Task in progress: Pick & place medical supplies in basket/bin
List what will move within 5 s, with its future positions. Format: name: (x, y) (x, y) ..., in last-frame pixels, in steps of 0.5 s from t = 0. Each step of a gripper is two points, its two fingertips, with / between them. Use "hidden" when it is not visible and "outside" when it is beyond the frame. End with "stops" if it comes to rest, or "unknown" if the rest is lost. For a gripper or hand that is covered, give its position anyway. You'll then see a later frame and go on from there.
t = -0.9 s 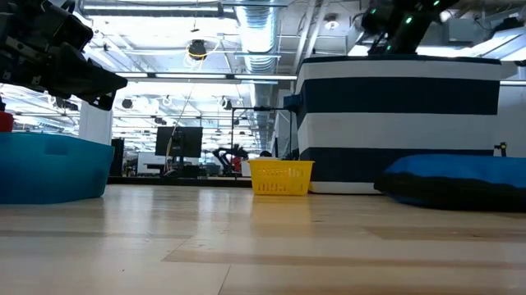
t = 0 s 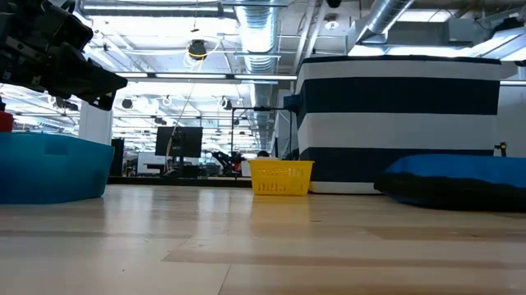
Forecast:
robot's right gripper: outside outside outside (478, 3)/(477, 3) (462, 57)/(462, 57) (442, 65)/(442, 65) (417, 80)/(417, 80) stops

